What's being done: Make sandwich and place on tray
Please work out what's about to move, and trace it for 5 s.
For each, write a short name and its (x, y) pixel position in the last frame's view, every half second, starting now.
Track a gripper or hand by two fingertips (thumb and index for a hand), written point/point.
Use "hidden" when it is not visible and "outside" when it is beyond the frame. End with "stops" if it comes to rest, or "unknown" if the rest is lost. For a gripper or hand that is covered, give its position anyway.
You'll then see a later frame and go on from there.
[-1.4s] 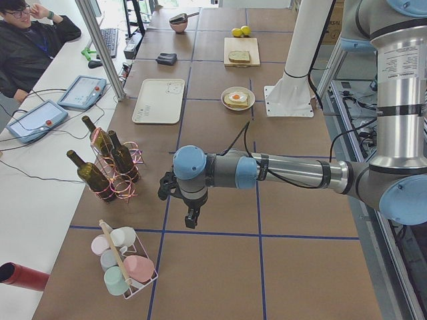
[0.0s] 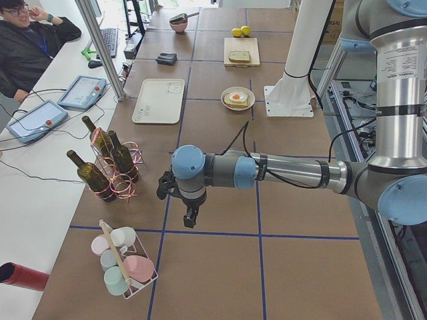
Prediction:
plain bread slice: (239, 57) (239, 57) (239, 57) (239, 57) (239, 57) (239, 57) (239, 57) (239, 56) (240, 56) (239, 59) (236, 67)
right gripper: outside outside (225, 37)/(227, 35) (228, 41)/(229, 39) (232, 46)/(233, 43) (236, 51)/(237, 48) (238, 53)/(239, 50) (239, 53)/(240, 51) (239, 53)/(240, 51) (238, 54)/(239, 52) (235, 62)/(235, 60)
hand on the left: (27, 95)/(25, 102) (27, 95)/(25, 102) (27, 95)/(25, 102) (28, 95)/(25, 102) (28, 95)/(25, 102) (28, 95)/(25, 101) (49, 66)/(50, 71) (75, 49)/(80, 52) (83, 49)/(90, 52) stops
hand on the right: (30, 16)/(27, 9) (31, 13)/(29, 6) (33, 9)/(30, 2) (34, 8)/(30, 1) (35, 8)/(31, 1) (35, 9)/(32, 1) (47, 23)/(44, 17) (52, 45)/(50, 49) (53, 52)/(52, 58) stops

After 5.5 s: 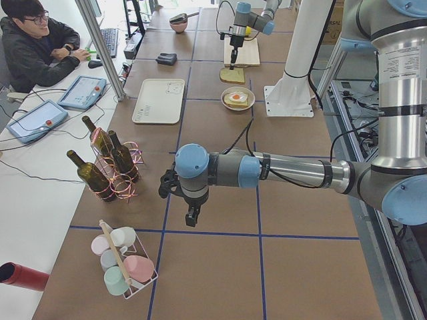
plain bread slice: (232, 75) (234, 84) (235, 92) (236, 95) stops
left gripper: (190, 226)/(192, 223) (190, 226)/(192, 223) (190, 226)/(192, 223) (190, 226)/(192, 223) (189, 226)/(191, 223) (186, 223)/(188, 220) (176, 215)/(179, 212) (164, 199)/(168, 196) (165, 179)/(169, 176) (171, 158)/(175, 156) (188, 135)/(192, 134)
right gripper: (232, 70)/(232, 68) (233, 78)/(234, 76) (234, 86)/(235, 84) (235, 88)/(236, 85) (232, 85)/(233, 82) (222, 73)/(223, 70) (211, 53)/(213, 51) (204, 35)/(206, 33) outside outside outside

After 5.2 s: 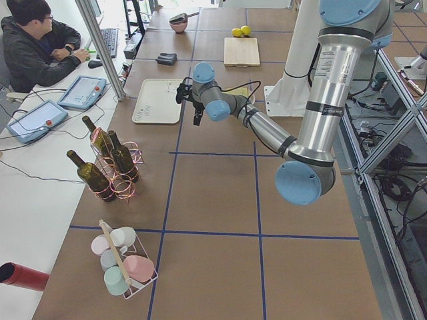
plain bread slice: (236, 95) hidden hidden hidden hidden (235, 94) (233, 92) (231, 90) (230, 89) hidden hidden
left gripper: (195, 125)/(199, 124) (208, 120)/(211, 119) (221, 115)/(224, 113) (230, 111)/(233, 109) (234, 110)/(236, 107) (235, 108)/(237, 105) (234, 106)/(235, 103) (232, 104)/(233, 102) (217, 102)/(218, 99) (188, 99)/(189, 97) (168, 100)/(169, 98)

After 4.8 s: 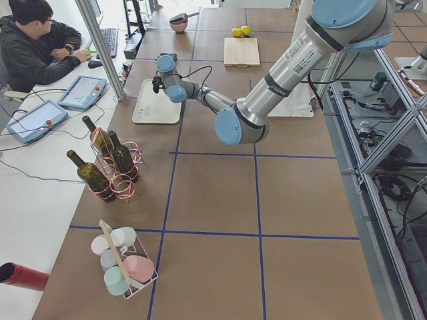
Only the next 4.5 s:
left gripper: (171, 98)/(173, 95) (163, 103)/(164, 100) (157, 107)/(158, 104) (157, 108)/(160, 106) (157, 108)/(161, 108) (157, 122)/(161, 122) (154, 159)/(159, 160) (154, 197)/(159, 197) (181, 231)/(185, 231) (198, 243)/(203, 243)

